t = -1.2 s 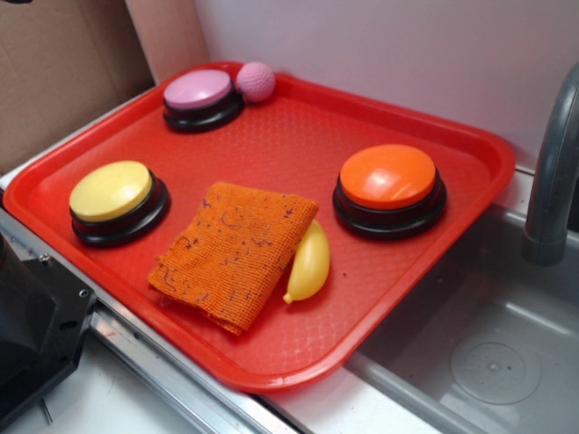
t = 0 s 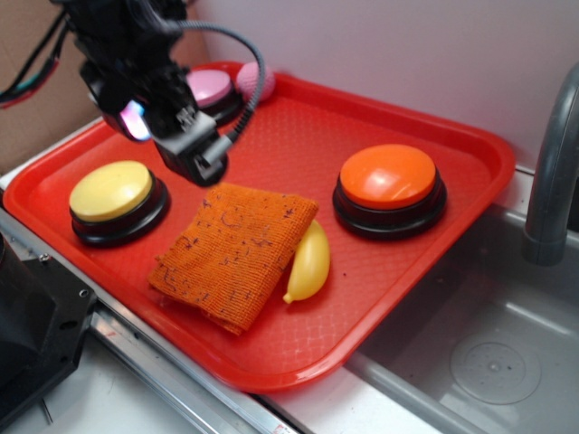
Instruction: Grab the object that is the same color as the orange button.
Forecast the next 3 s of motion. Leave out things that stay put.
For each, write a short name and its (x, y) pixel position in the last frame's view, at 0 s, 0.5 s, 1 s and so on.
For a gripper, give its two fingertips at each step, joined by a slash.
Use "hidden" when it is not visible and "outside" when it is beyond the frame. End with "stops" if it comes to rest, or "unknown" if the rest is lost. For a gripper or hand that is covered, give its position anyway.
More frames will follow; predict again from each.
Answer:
orange cloth: (234, 253) (234, 255) (234, 258) (236, 258) (233, 256) (218, 169) (204, 81)
black robot gripper: (210, 184)/(141, 139) (230, 242)/(160, 195) (251, 300)/(179, 251) (249, 299)/(197, 262) (242, 291)/(215, 273) (218, 187)/(194, 173) (195, 83)/(173, 72)

